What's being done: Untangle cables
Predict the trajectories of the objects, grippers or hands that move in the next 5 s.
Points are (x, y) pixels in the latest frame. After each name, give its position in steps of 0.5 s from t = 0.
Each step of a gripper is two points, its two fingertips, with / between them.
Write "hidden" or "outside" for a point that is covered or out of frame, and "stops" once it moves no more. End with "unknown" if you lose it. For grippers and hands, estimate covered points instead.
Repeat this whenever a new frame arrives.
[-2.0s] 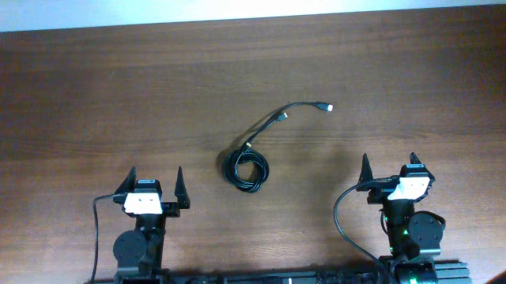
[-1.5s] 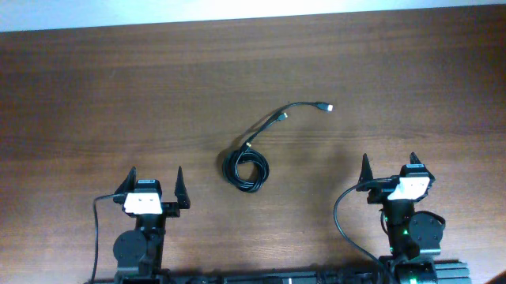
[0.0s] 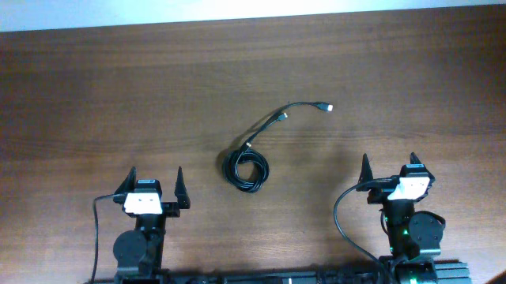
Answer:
thin black cable: (250, 158) (250, 158) (250, 158) (250, 158) (250, 158) (250, 154) (248, 146) (241, 130) (242, 129) (245, 130) (233, 122)
long thick black cable: (255, 155) (255, 155) (255, 155) (255, 155) (255, 155) (255, 152) (253, 143) (242, 126) (244, 125) (247, 127) (236, 120)
thin black cable: (247, 168) (247, 168) (247, 168) (247, 168) (247, 168) (247, 165) (247, 156) (245, 138) (247, 136) (248, 140) (232, 132)
robot's left gripper: (136, 168)/(179, 168) (129, 162)/(174, 161) (146, 147)/(190, 155) (161, 136)/(200, 140) (190, 150)/(215, 148) (215, 176)/(236, 171) (226, 161)/(227, 160) (222, 145)/(254, 133) (221, 155)/(239, 141) (234, 149)/(235, 149) (215, 136)/(215, 136)

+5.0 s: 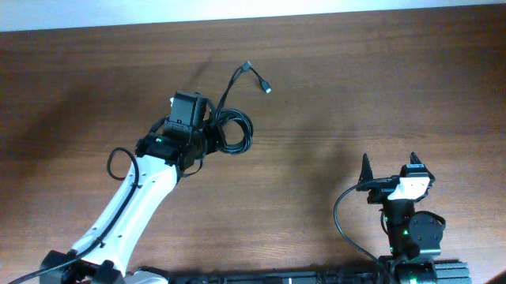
thin black cable: (233, 122) (236, 134) (236, 136) (236, 136) (242, 137) (249, 139) (261, 138) (263, 140) (234, 140) (225, 135) (255, 144)
long thick black cable: (236, 120) (238, 132) (240, 134) (240, 134) (245, 135) (250, 137) (263, 136) (265, 138) (238, 137) (229, 133) (257, 140)
thin black cable: (232, 132) (236, 145) (236, 146) (236, 146) (244, 146) (252, 147) (265, 146) (267, 149) (238, 148) (230, 142) (263, 149)
robot's left gripper: (215, 136)/(215, 136) (218, 150)/(218, 150) (218, 151)/(218, 151) (218, 151)/(218, 151) (224, 152)/(224, 152) (238, 156)/(238, 156) (267, 154)/(267, 154) (264, 152)/(264, 152) (238, 139)/(238, 139) (227, 147)/(227, 147) (258, 147)/(258, 147)
robot's right gripper: (366, 155)/(409, 154) (366, 155)/(409, 154) (346, 160)/(353, 165) (333, 155)/(349, 165) (290, 168)/(303, 176) (267, 158)/(277, 160) (278, 156)/(278, 156) (330, 179)/(330, 179) (356, 173)/(356, 173) (312, 163)/(322, 170) (280, 157)/(287, 167)

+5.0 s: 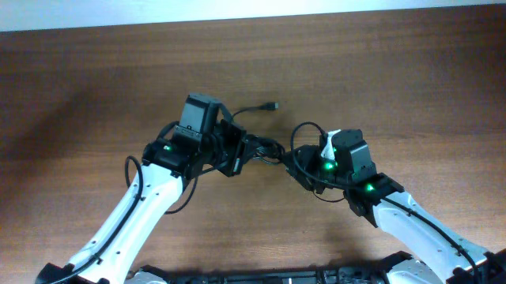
thin black cable: (255, 144) (271, 132) (268, 125) (266, 134) (264, 136) (260, 128) (240, 122) (236, 114) (248, 115) (248, 111) (220, 106)
long thick black cable: (257, 140) (274, 133) (275, 127) (273, 134) (271, 135) (266, 131) (245, 130) (243, 119) (256, 119) (257, 116) (230, 113)
thin black cable: (263, 149) (277, 142) (276, 141) (276, 150) (272, 150) (271, 143) (253, 139) (261, 130) (275, 136) (273, 136) (250, 136)
robot's left gripper: (258, 147)/(258, 147) (281, 124)/(281, 124) (250, 110)/(250, 110) (262, 126)/(262, 126) (256, 129)/(256, 129) (273, 118)/(273, 118) (222, 88)/(222, 88) (210, 80)/(210, 80) (233, 92)/(233, 92) (247, 92)/(247, 92) (201, 65)/(201, 65)
robot's right gripper: (280, 157)/(287, 167) (290, 153)/(290, 153) (318, 160)/(325, 164) (279, 150)/(284, 173) (281, 145)/(285, 169) (277, 142)/(280, 164) (270, 165)/(271, 165) (288, 159)/(294, 164) (235, 170)/(261, 152) (251, 141)/(252, 140) (255, 196)/(256, 196)

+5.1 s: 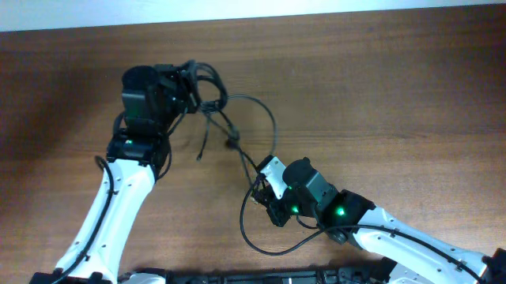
thin black cable: (213, 105) (231, 126) (250, 146) (277, 156) (277, 144) (238, 118) (199, 98) (217, 91) (220, 96) (216, 96) (215, 97)
long thick black cable: (223, 113) (239, 134) (254, 155) (281, 164) (286, 153) (259, 132) (220, 126) (225, 140) (227, 144) (223, 145) (223, 145)
thin black cable: (245, 136) (252, 145) (259, 153) (286, 159) (294, 151) (273, 130) (231, 124) (224, 133) (223, 138) (219, 141) (219, 142)
robot's left gripper: (193, 65)/(193, 65) (229, 90)/(229, 90) (256, 160)/(256, 160) (268, 172)/(268, 172) (280, 151)/(280, 151) (232, 124)/(232, 124) (147, 111)/(147, 111) (230, 123)/(231, 123) (245, 105)/(267, 110) (173, 159)/(198, 143) (186, 143)/(193, 132)
robot's right gripper: (256, 197)/(256, 197) (283, 151)/(309, 139) (296, 141)/(321, 136) (293, 156)/(302, 149) (315, 146)/(315, 146) (368, 136)/(368, 136) (431, 144)/(431, 144) (386, 125)/(393, 134) (340, 138)/(361, 148) (339, 147)/(360, 159) (339, 149)/(362, 160)

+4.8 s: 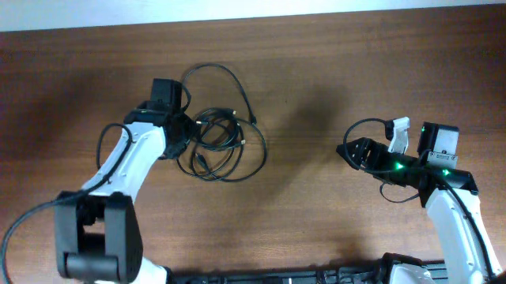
thin black cable: (215, 96) (215, 98) (240, 105) (223, 94) (94, 97) (50, 90) (55, 78) (70, 73) stops
long thick black cable: (223, 145) (223, 145) (251, 167) (243, 169) (338, 142) (325, 139) (296, 143) (296, 143) (297, 143) stops
thin black cable: (219, 142) (219, 142) (253, 162) (250, 165) (348, 141) (334, 142) (305, 146) (307, 146) (310, 146) stops
robot's left gripper: (180, 146)/(190, 133) (192, 142)/(192, 142) (228, 119)/(228, 119) (203, 93)/(203, 93) (68, 90)/(68, 90) (10, 24)/(10, 24) (59, 86)/(67, 77) (73, 118)/(91, 84) (207, 113)/(241, 104) (303, 160)/(322, 177) (320, 155)/(333, 168)
robot's right gripper: (338, 149)/(360, 160) (339, 151)/(361, 162) (307, 167)/(323, 172) (261, 157)/(278, 149) (382, 141)/(382, 141) (316, 161)/(324, 162) (303, 163)/(332, 165) (296, 160)/(321, 161) (364, 155)/(401, 172) (397, 148)/(428, 174) (396, 150)/(427, 176)

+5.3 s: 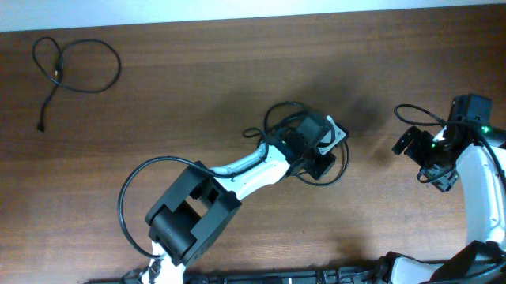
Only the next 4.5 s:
long thick black cable: (300, 142) (303, 140) (299, 132) (282, 124) (249, 116) (164, 145) (135, 143) (148, 106) (153, 87) (161, 99)
thin black cable: (312, 148) (314, 146) (310, 142) (309, 134) (365, 126) (404, 143) (393, 156) (389, 161) stops
robot's left gripper: (324, 156)/(333, 164) (325, 155)/(325, 155) (301, 88)/(301, 88) (277, 74)/(277, 74) (77, 58)/(77, 58) outside (99, 63)/(99, 63) outside outside (166, 52)/(166, 52)
robot's right gripper: (396, 150)/(427, 176) (396, 150)/(427, 176) (353, 135)/(381, 149) (275, 139)/(276, 138) (403, 143)/(403, 143) (435, 165)/(436, 165) (414, 154)/(425, 166) (406, 146)/(431, 176) stops

